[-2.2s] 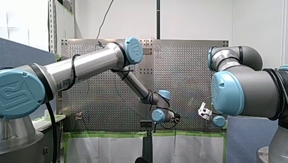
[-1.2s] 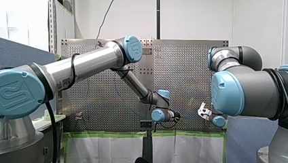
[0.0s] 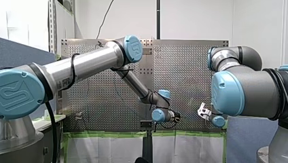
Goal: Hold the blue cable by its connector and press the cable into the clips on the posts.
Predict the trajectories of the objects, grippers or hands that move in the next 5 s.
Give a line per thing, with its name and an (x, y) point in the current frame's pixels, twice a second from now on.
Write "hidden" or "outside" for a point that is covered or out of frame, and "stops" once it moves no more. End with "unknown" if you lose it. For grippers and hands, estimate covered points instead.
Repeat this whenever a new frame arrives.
robot's left gripper: (179, 117) (179, 117) (176, 114) (173, 103) (168, 96) (164, 92) (160, 88) (156, 85) (152, 82) (148, 78) (145, 72)
robot's right gripper: (206, 112) (205, 112) (205, 113) (205, 113) (203, 113) (202, 113) (202, 113) (201, 113) (201, 113) (203, 111) (200, 103)

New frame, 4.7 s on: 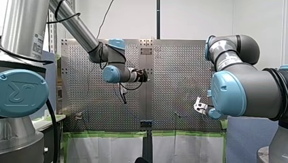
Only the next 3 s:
robot's right gripper: (202, 107) (199, 101) stops

